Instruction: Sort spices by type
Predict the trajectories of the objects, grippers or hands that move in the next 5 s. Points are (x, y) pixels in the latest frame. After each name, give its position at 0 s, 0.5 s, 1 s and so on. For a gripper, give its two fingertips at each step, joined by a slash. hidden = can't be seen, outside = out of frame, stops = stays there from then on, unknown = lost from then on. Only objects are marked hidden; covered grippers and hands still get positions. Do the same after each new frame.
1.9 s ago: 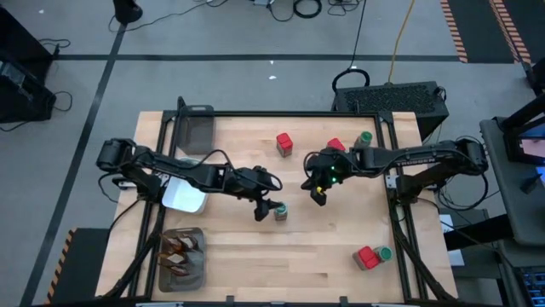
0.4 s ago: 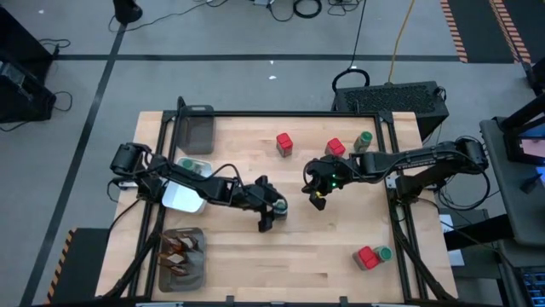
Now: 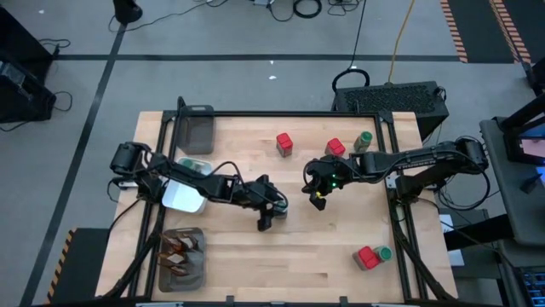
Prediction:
green-capped spice jar: (280, 210) (274, 218) (262, 224) (254, 224) (253, 222) (253, 222) (253, 222) (253, 222) hidden hidden hidden
robot's left gripper: (283, 201)/(284, 213) (279, 211)/(274, 222) (268, 221)/(260, 231) (257, 222)/(247, 231) (260, 215)/(248, 229) (255, 201)/(249, 218) (242, 209)/(252, 218) (245, 211)/(258, 217) (248, 211)/(263, 219) (246, 215)/(261, 223) (247, 215)/(255, 223)

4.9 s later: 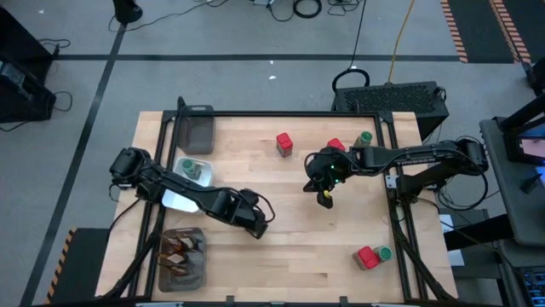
robot's left gripper: (247, 215)/(256, 222) (249, 214)/(247, 227) (248, 212)/(242, 224) (245, 213)/(241, 226) (245, 213)/(241, 226) (245, 213)/(241, 226) (247, 209)/(242, 228) (248, 202)/(244, 223) (235, 207)/(250, 216) stops

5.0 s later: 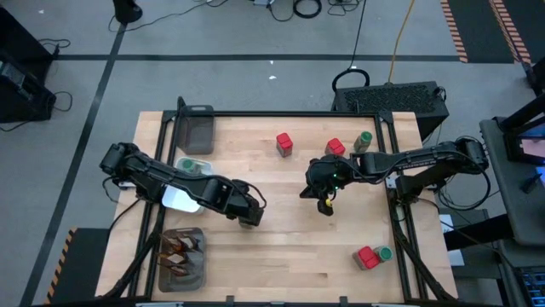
green-capped spice jar: (245, 220) (245, 220) (245, 220) (245, 219) (245, 218) (244, 217) hidden hidden hidden (181, 178) (181, 179)
robot's left gripper: (236, 210)/(253, 217) (238, 212)/(255, 219) (238, 214)/(255, 221) (239, 214)/(253, 221) (241, 215)/(252, 220) (237, 210)/(247, 216) (201, 184)/(213, 188) (184, 176)/(195, 180) (176, 175)/(187, 180) stops

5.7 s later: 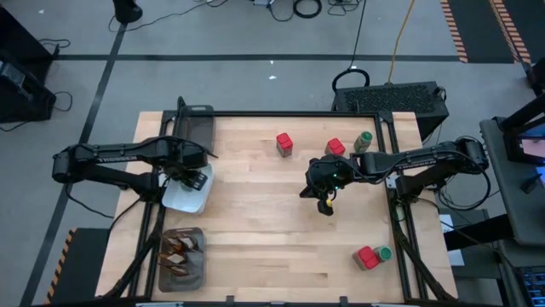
green-capped spice jar: (363, 142) (363, 142) (363, 142) (363, 142) (363, 142) (363, 142) (363, 142) (363, 142) (363, 142) (364, 143) (342, 125)
robot's left gripper: (182, 177)/(193, 182) (177, 177)/(188, 183) (173, 174)/(188, 182) (178, 160)/(193, 167) (224, 146)/(236, 155) (251, 154)/(259, 167) (255, 157)/(263, 169) stops
robot's right gripper: (300, 196)/(300, 196) (300, 196)/(300, 196) (300, 196)/(300, 196) (300, 196)/(300, 196) (304, 185)/(304, 185) (346, 143)/(346, 143) (360, 132)/(369, 129) (358, 137)/(371, 133) (357, 142)/(369, 138) (358, 143)/(366, 140) (346, 114)/(354, 111)

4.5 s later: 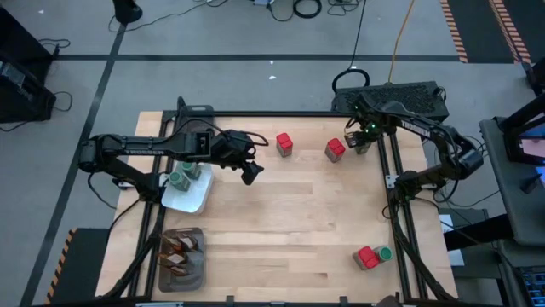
green-capped spice jar: (364, 143) (342, 125) (305, 140) (274, 190) hidden (278, 196) (278, 196) (278, 196) (278, 196) hidden hidden
robot's left gripper: (255, 157)/(264, 169) (255, 158)/(263, 170) (235, 163)/(244, 175) (225, 163)/(234, 175) (225, 163)/(234, 175) (229, 162)/(238, 174) (261, 175)/(269, 187) (278, 178)/(289, 189) (277, 181)/(289, 193) (274, 182)/(286, 193) (273, 186)/(285, 197)
robot's right gripper: (358, 143)/(366, 140) (346, 114)/(354, 111) (293, 144)/(298, 138) (273, 190)/(276, 182) (275, 199)/(279, 188) (276, 196)/(280, 180) (311, 181)/(315, 165) (332, 183)/(339, 171) (329, 182)/(335, 170) stops

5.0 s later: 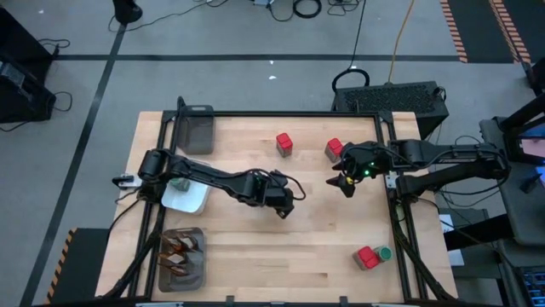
green-capped spice jar: hidden hidden hidden hidden hidden (239, 186) (239, 188) (239, 188) hidden hidden (261, 155)
robot's left gripper: (273, 186)/(285, 197) (257, 188)/(265, 202) (257, 190)/(255, 207) (254, 185)/(247, 200) (255, 186)/(246, 200) (256, 188)/(247, 201) (254, 190)/(245, 203) (252, 191)/(245, 202) (255, 191)/(250, 201) (280, 160)/(284, 173) (266, 148)/(275, 154)

